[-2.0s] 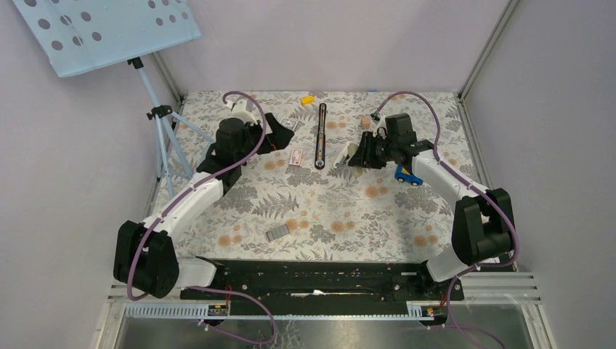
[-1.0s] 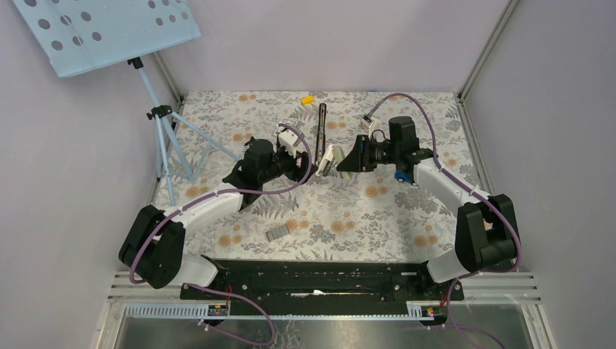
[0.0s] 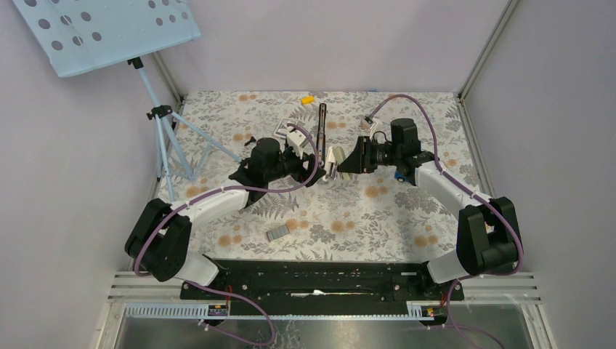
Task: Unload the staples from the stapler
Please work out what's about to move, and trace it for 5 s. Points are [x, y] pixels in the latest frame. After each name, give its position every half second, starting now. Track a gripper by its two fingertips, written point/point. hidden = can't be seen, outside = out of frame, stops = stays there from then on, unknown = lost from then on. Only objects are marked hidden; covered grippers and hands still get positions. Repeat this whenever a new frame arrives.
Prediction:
left gripper: [313, 184]/[325, 172] [313, 183]/[326, 171] [315, 181]/[327, 170] [317, 180]/[329, 169] [319, 178]/[330, 169] [321, 177]/[331, 169] [323, 176]/[331, 169] [323, 175]/[328, 169] [325, 178]/[328, 174] [326, 179]/[329, 174] [320, 172]/[323, 168]
right gripper: [338, 172]/[342, 167] [337, 172]/[341, 167] [337, 174]/[341, 169] [339, 177]/[343, 172] [340, 180]/[344, 175] [340, 181]/[344, 176] [339, 180]/[343, 175] [335, 175]/[339, 170] [330, 172]/[334, 167] [335, 173]/[349, 159] [329, 184]/[340, 157]

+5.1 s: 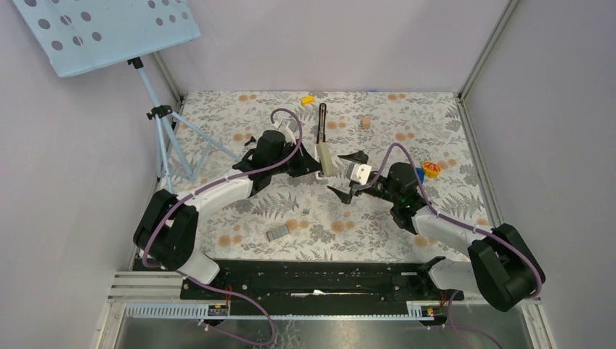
right gripper: [327, 187]/[338, 156] [328, 178]/[341, 149] [332, 173]/[347, 144] [336, 167]/[352, 137] [339, 161]/[356, 130] [342, 156]/[360, 129] [343, 153]/[362, 144] [330, 150]/[348, 147] [319, 151]/[333, 151] [317, 153]/[328, 155] [320, 154]/[328, 158]

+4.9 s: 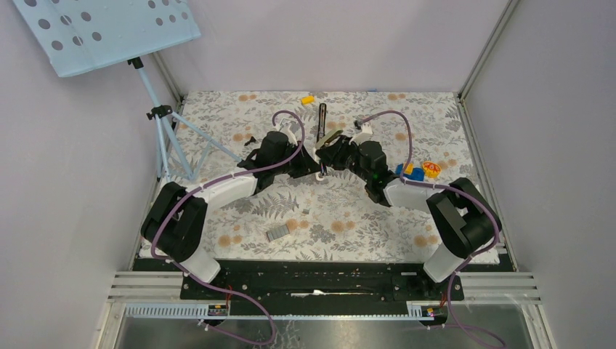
beige and white stapler: [323, 153] [339, 155] [339, 144] stops
left gripper: [318, 173]/[321, 168] [310, 169]/[322, 161] [288, 162]/[300, 152] [281, 162]/[293, 152] [280, 163]/[292, 154] [279, 163]/[290, 154] [273, 163]/[286, 154] [267, 158]/[279, 148] [259, 149]/[269, 138] [260, 148]/[271, 138] [273, 174]/[289, 167]
right gripper: [317, 153]/[325, 157] [333, 156]/[341, 160] [334, 151]/[342, 153] [334, 149]/[343, 151] [334, 149]/[345, 151] [332, 147]/[345, 150] [333, 146]/[347, 147] [340, 147]/[356, 147] [358, 153]/[375, 154] [365, 160]/[382, 162] [357, 166]/[374, 168]

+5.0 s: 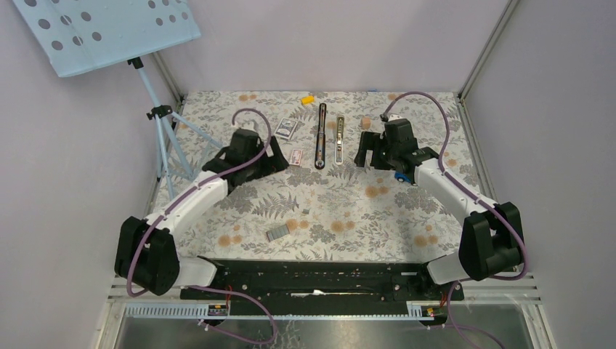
grey staple tray: [277, 232] [277, 232] [277, 232] [277, 232] [277, 232] [277, 232] [277, 232] [280, 231] [297, 227] [319, 221] [331, 214]
left gripper: [273, 173]/[289, 166] [267, 200]/[292, 191] [260, 228]/[295, 216] [257, 241]/[296, 227] [258, 241]/[295, 227] [258, 242]/[294, 228] [262, 241]/[292, 229] [265, 239]/[294, 229] [283, 233]/[311, 227] [306, 225]/[334, 224] [316, 214]/[346, 216]
right gripper: [357, 166]/[374, 168] [347, 177]/[366, 179] [337, 188]/[358, 189] [334, 194]/[355, 194] [335, 195]/[355, 196] [336, 197]/[356, 197] [337, 197]/[357, 197] [339, 195]/[359, 195] [352, 190]/[370, 192] [369, 183]/[385, 188] [376, 180]/[391, 187]

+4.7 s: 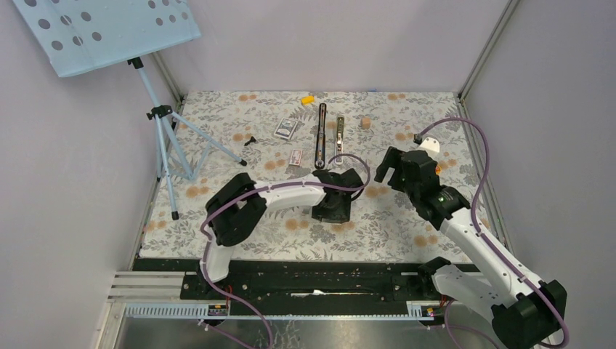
grey staple tray: [331, 217] [331, 211] [330, 204] [330, 198] stops
left gripper: [318, 220]/[346, 222] [315, 209]/[346, 211] [313, 199]/[347, 200] [311, 188]/[347, 189] [268, 170]/[302, 162] [245, 170]/[278, 159] [239, 172]/[272, 160] stops
right gripper: [376, 180]/[392, 187] [375, 180]/[390, 187] [374, 180]/[389, 186] [373, 179]/[388, 186] [348, 172]/[365, 175] [323, 175]/[342, 174] [313, 183]/[333, 179] [315, 186]/[333, 181] [317, 184]/[330, 180] [322, 184]/[331, 181] [327, 185]/[335, 182]

